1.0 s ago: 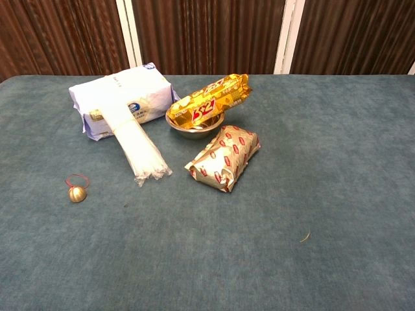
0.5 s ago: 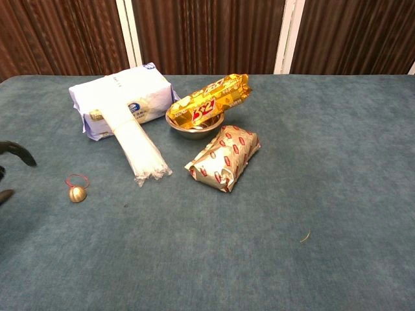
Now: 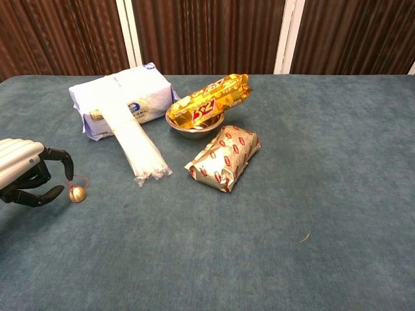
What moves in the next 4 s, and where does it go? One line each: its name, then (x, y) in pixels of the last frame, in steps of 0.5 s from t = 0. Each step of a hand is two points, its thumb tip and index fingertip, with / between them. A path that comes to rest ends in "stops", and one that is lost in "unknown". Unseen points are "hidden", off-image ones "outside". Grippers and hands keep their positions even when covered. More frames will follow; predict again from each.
small gold bell with red loop: (77, 192) (77, 192) (77, 193) (77, 193) (76, 190) (60, 166) (66, 183) (67, 195) (67, 199)
robot hand: (64, 187)/(70, 179) (73, 190)/(77, 184) (74, 189)/(76, 187) (74, 189)/(75, 187) (71, 187)/(73, 185) (55, 163)/(56, 161) (61, 179)/(62, 176) (62, 190)/(67, 179) (53, 183)/(75, 136)

